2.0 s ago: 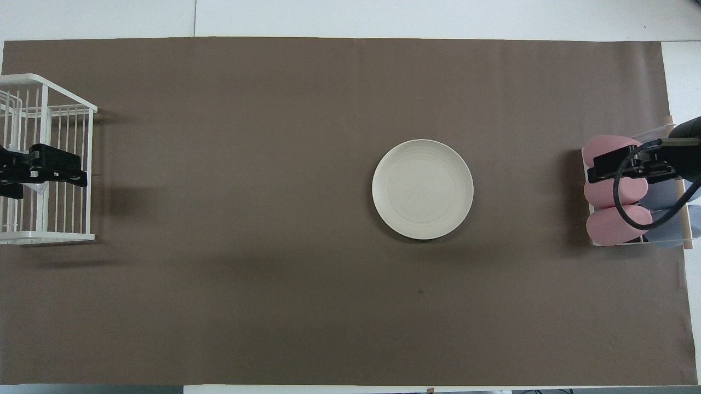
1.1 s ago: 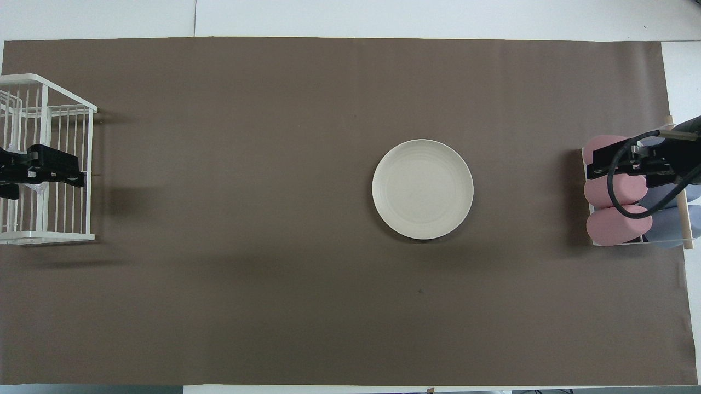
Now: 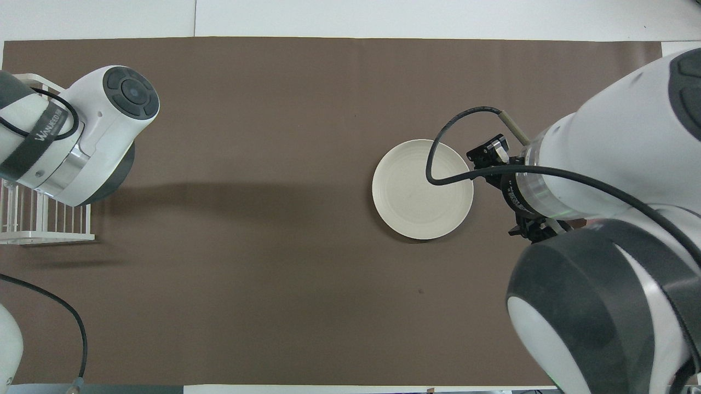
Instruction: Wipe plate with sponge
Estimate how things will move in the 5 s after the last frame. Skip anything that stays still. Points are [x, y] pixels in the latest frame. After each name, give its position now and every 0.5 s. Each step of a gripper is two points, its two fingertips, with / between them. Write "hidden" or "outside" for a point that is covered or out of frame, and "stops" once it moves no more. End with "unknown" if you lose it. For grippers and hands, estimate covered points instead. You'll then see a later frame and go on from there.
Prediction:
silver mesh sponge: hidden [28, 172] [28, 172] [26, 174] hidden [105, 174] [149, 185] [201, 199] [241, 215] [257, 229] [260, 231]
robot's left gripper: [62, 151]/outside [61, 150]/[2, 146] [40, 156]/[9, 155] [28, 157]/[26, 157] [29, 147]/[26, 148] [81, 150]/[78, 151] [135, 142]/[133, 144] [185, 154]/[185, 155] [228, 190]/[228, 191] [251, 208]/[251, 209] [251, 208]/[251, 209]
robot's right gripper: [513, 226]/[476, 177] [453, 241]/[429, 184] [386, 225]/[373, 167] [381, 227]/[367, 169] [381, 227]/[367, 169] [369, 235]/[356, 177] [368, 233]/[355, 174] [335, 222]/[330, 162] [291, 243]/[287, 185] [279, 254]/[275, 197] [284, 255]/[280, 200]

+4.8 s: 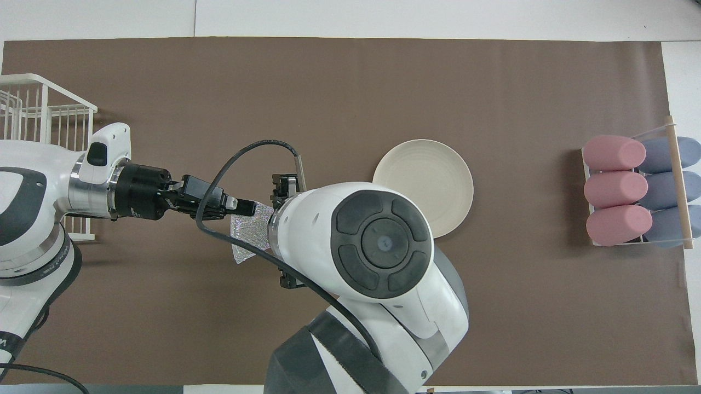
silver mesh sponge: [260, 231] [262, 232] [265, 233] [292, 231] [363, 219] [394, 218] [411, 212] [441, 202] [407, 214] [416, 209] [435, 201]
robot's left gripper: [251, 208]/[251, 208] [251, 210]/[251, 211] [250, 212]/[251, 213] [244, 205]/[246, 219] [241, 207]/[243, 222] [240, 216]/[230, 226] [223, 216]/[200, 222] [205, 213]/[174, 217] stops
robot's right gripper: [283, 256]/[278, 200] [282, 242]/[280, 208] [281, 229]/[280, 222] [297, 230]/[296, 225] [375, 211]/[373, 206] [409, 211]/[407, 207] [418, 205]/[416, 202] [449, 191]/[447, 188] [412, 204]/[409, 201] [422, 197]/[419, 194] [445, 188]/[442, 185]

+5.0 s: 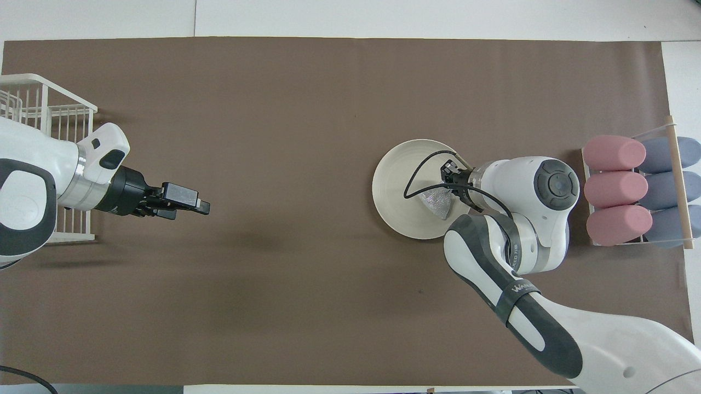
silver mesh sponge: [439, 199] [399, 214] [386, 212] [336, 215] [299, 217] [286, 219] [280, 221] [277, 223] [264, 218] [244, 211] [198, 201]
robot's left gripper: [205, 208]/[174, 214] [205, 206]/[173, 212] [202, 200]/[171, 206] [212, 195]/[185, 205] [217, 198]/[209, 210] [241, 224]/[241, 229] [263, 233]/[262, 236] [275, 238]/[274, 238] [274, 236]/[273, 237] [241, 229]/[241, 229] [195, 219]/[194, 219]
robot's right gripper: [447, 188]/[445, 185] [405, 204]/[402, 200] [394, 198]/[392, 194] [349, 193]/[348, 188] [308, 220]/[307, 215] [299, 216]/[298, 211] [290, 222]/[289, 217] [291, 221]/[290, 216] [298, 223]/[295, 192] [406, 216]/[376, 169] [555, 222]/[500, 191]

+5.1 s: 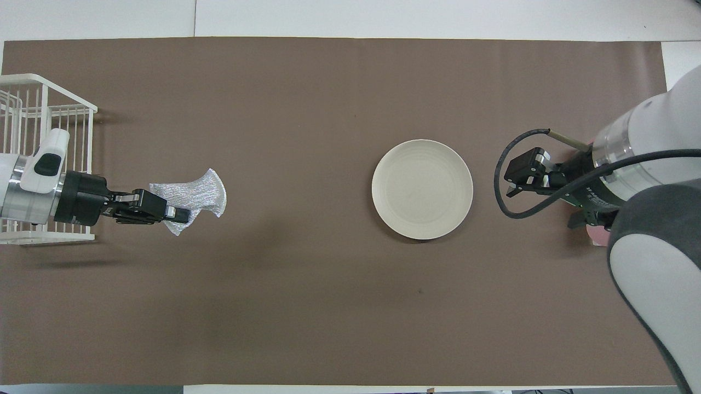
silver mesh sponge: [189, 199] [126, 188] [60, 175] hidden hidden hidden [25, 170] stops
robot's left gripper: [187, 216]/[185, 217] [122, 206]/[119, 206] [42, 193]/[37, 193] outside outside [13, 169]/[8, 169] [33, 179]/[29, 180] [28, 180]/[24, 181] [28, 179]/[8, 182] [48, 171]/outside [49, 164]/outside
robot's right gripper: [567, 220]/[510, 191] [600, 201]/[540, 188] [628, 171]/[569, 170] [658, 173]/[598, 172] [666, 173]/[606, 170] stops

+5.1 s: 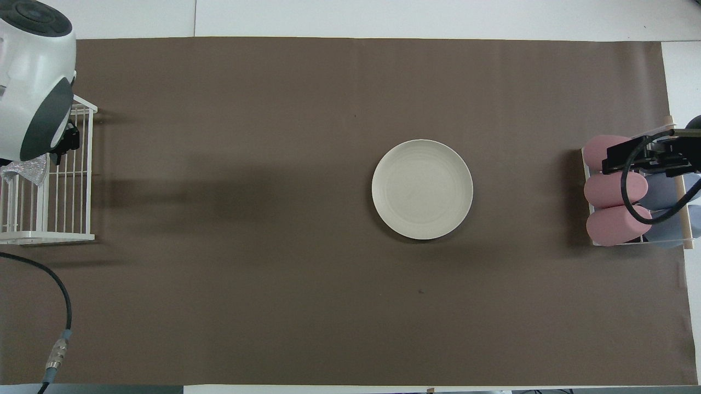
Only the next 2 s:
robot's left gripper: [48, 162]/outside [44, 155]/outside [24, 168]/outside [61, 187]/[1, 197] [69, 173]/[11, 185]

